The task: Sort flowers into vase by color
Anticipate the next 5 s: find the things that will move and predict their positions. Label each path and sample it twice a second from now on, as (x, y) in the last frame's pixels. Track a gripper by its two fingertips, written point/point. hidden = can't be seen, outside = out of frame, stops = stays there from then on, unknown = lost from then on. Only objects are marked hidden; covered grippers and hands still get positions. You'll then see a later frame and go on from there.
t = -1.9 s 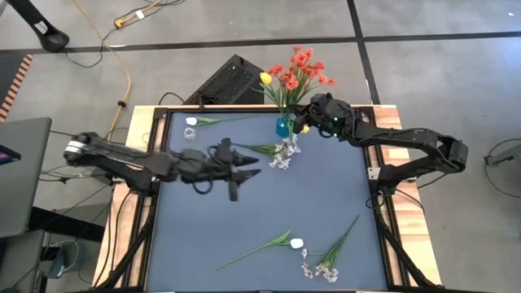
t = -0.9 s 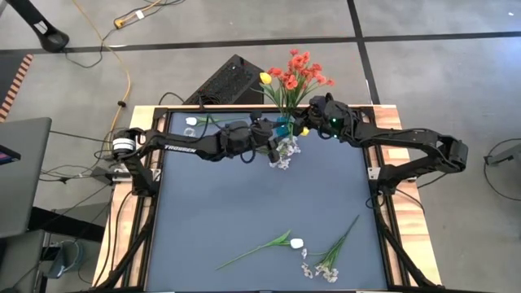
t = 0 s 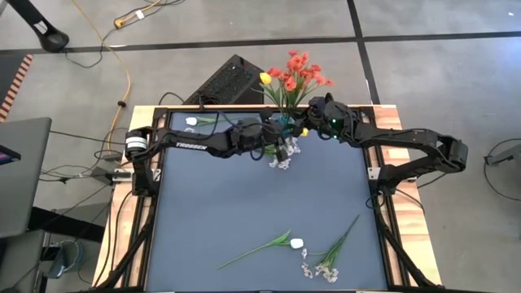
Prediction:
red flower bunch: (302, 84) (304, 82) (303, 83) (303, 82) (310, 75) (327, 68) (357, 75) (343, 91) (325, 95) (317, 97) (314, 98)
robot's left gripper: (296, 128)/(297, 130) (294, 132)/(294, 132) (294, 136)/(294, 136) (291, 131)/(292, 134) (286, 121)/(289, 128) (283, 126)/(286, 134) (266, 123)/(269, 131) (251, 137)/(254, 145) (242, 143)/(245, 151) stops
robot's right gripper: (287, 110)/(288, 110) (287, 108)/(287, 108) (288, 109)/(288, 109) (290, 108)/(290, 108) (291, 97)/(292, 97) (300, 84)/(301, 84) (329, 95)/(329, 95) (312, 101)/(312, 101) (302, 101)/(302, 101) (295, 104)/(296, 104) (295, 105)/(296, 104)

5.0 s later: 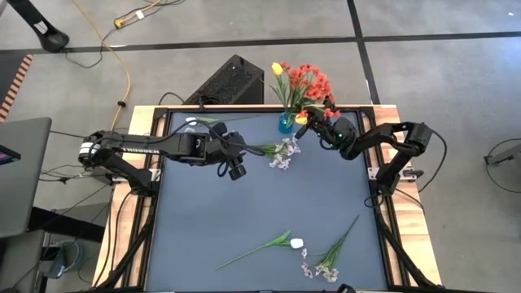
red flower bunch: (314, 98) (301, 98) (300, 105) (299, 112) (303, 116) (294, 115) stops
robot's left gripper: (242, 145)/(245, 152) (242, 145)/(245, 152) (242, 145)/(246, 152) (242, 145)/(246, 152) (243, 144)/(247, 152) (244, 144)/(248, 152) (245, 150)/(247, 158) (244, 168)/(244, 176) (247, 153)/(247, 160) (252, 140)/(251, 147) (247, 151)/(247, 154)
robot's right gripper: (295, 105)/(296, 104) (290, 108)/(290, 107) (288, 113)/(289, 113) (287, 116)/(291, 112) (291, 120)/(296, 115) (290, 122)/(295, 117) (309, 141)/(313, 135) (316, 177)/(319, 170) (306, 201)/(308, 194) (306, 208)/(307, 201) (307, 205)/(308, 198)

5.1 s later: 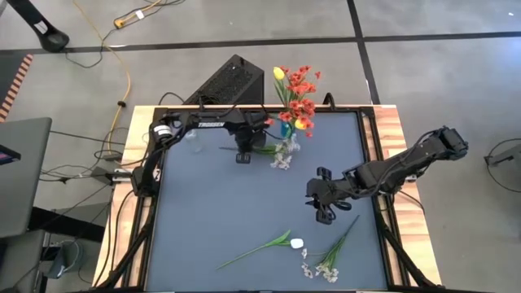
white flower bunch: (272, 151) (269, 171) (238, 134) (187, 98) (169, 91) (172, 89) (185, 89) (185, 90) (187, 108) stops
robot's left gripper: (247, 153)/(247, 154) (242, 161)/(242, 161) (226, 148)/(226, 148) (188, 122)/(188, 122) (180, 115)/(180, 115) (184, 112)/(184, 112) (190, 112)/(190, 112) (188, 114)/(190, 116) (182, 118)/(188, 122) (198, 141)/(201, 145) (218, 182)/(218, 188)
robot's right gripper: (307, 204)/(307, 197) (299, 198)/(300, 191) (289, 188)/(290, 181) (285, 176)/(287, 170) (285, 175)/(286, 169) (283, 175)/(285, 168) (283, 175)/(284, 169) (283, 176)/(284, 170) (283, 177)/(284, 171) (281, 179)/(283, 173) (283, 188)/(283, 181)

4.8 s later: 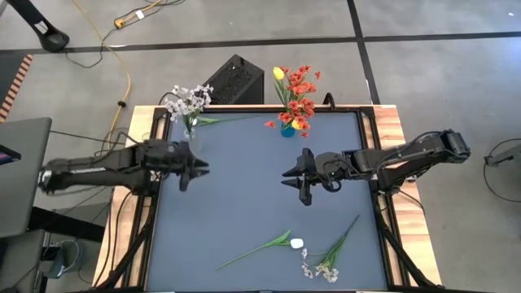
pale pink flower bunch: (328, 258) (328, 258) (328, 258) (328, 258) (328, 258) (328, 258) (328, 258) (328, 258) (328, 258) (325, 258) (313, 256)
robot's left gripper: (209, 166)/(210, 172) (225, 201)/(224, 208) (239, 233)/(238, 241) (261, 252)/(262, 261) (264, 248)/(265, 256) (264, 247)/(266, 255) (261, 245)/(262, 252) (254, 234)/(254, 242) (245, 231)/(246, 241) (237, 211)/(238, 221) (230, 200)/(232, 210)
robot's right gripper: (282, 183)/(283, 176) (295, 221)/(293, 214) (330, 247)/(328, 241) (347, 260)/(344, 253) (350, 261)/(346, 255) (350, 260)/(346, 254) (351, 257)/(347, 251) (350, 252)/(346, 247) (343, 245)/(338, 236) (342, 246)/(339, 242) (329, 248)/(328, 247)

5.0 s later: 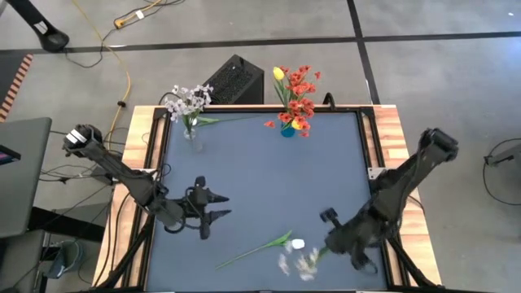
pale pink flower bunch: (313, 256) (274, 181) (258, 175) (255, 173) (255, 171) (254, 169) (241, 160) (197, 129) (152, 97) (145, 92) (144, 85)
robot's left gripper: (230, 200)/(232, 210) (240, 194)/(240, 205) (247, 184)/(248, 194) (250, 185)/(250, 195) (257, 177)/(258, 186) (259, 182)/(259, 183) (252, 175)/(252, 175) (206, 127)/(206, 127) (166, 106)/(166, 106) (157, 100)/(157, 100) (158, 96)/(158, 96)
robot's right gripper: (329, 248)/(328, 247) (273, 198)/(273, 197) (255, 199)/(255, 197) (253, 193)/(254, 192) (253, 191)/(253, 189) (253, 192)/(253, 189) (257, 199)/(256, 187) (268, 205)/(266, 192) (270, 209)/(269, 197) (269, 204)/(268, 193) (269, 205)/(268, 193)

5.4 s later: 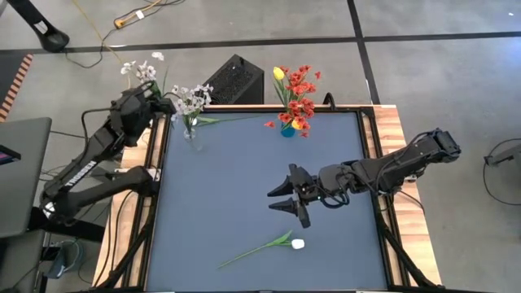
pale pink flower bunch: (151, 82) (155, 82) (163, 86) (173, 94) (184, 103) (184, 109) (183, 112) (181, 115) stops
robot's left gripper: (159, 91)/(159, 91) (164, 90)/(164, 90) (171, 96)/(171, 96) (175, 99)/(175, 99) (188, 109)/(188, 109) (188, 118)/(188, 118) (186, 122)/(190, 123) (177, 127)/(184, 130) (173, 124)/(180, 128) (178, 149)/(183, 153) (186, 163)/(188, 168)
robot's right gripper: (269, 205)/(268, 194) (269, 207)/(268, 196) (269, 206)/(268, 195) (269, 206)/(268, 195) (269, 206)/(268, 195) (270, 208)/(269, 197) (271, 211)/(269, 200) (271, 212)/(270, 201) (271, 211)/(269, 200) (272, 216)/(271, 204) (272, 216)/(271, 204)

